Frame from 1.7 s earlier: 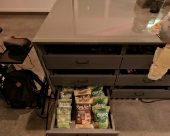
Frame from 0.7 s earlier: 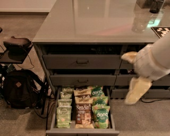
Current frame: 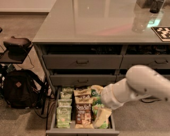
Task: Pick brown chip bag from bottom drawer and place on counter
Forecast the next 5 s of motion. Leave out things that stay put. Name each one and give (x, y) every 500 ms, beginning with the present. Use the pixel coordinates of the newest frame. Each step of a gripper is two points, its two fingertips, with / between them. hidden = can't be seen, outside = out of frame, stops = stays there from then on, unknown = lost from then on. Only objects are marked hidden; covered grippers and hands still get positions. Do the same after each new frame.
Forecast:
robot gripper with yellow fingers: (95, 127)/(92, 87) (83, 126)/(84, 92) (71, 125)/(76, 97) (72, 123)/(77, 99) (72, 122)/(78, 100) (73, 122)/(79, 101) (73, 118)/(80, 97) (74, 114)/(80, 92) (76, 109)/(82, 88) (78, 107)/(83, 87) (79, 107)/(84, 88)

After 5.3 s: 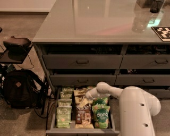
brown sea salt chip bag: (84, 113) (84, 113) (84, 113) (84, 113) (84, 113) (84, 114) (84, 114) (83, 114) (82, 111) (80, 108) (78, 104)
robot gripper with yellow fingers: (79, 107)/(84, 89) (79, 109)/(84, 93) (79, 110)/(83, 95) (79, 111)/(83, 97) (79, 111)/(82, 99) (79, 109)/(81, 101) (79, 107)/(80, 104) (79, 107)/(79, 104) (78, 105)/(78, 103) (77, 103)/(77, 100) (75, 102)/(75, 99)

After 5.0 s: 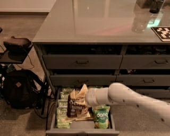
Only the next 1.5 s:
brown sea salt chip bag: (78, 104) (74, 106) (71, 108) (68, 109)
robot gripper with yellow fingers: (75, 102)/(75, 99) (70, 104)/(71, 100) (66, 105)/(67, 101) (63, 106)/(64, 101)

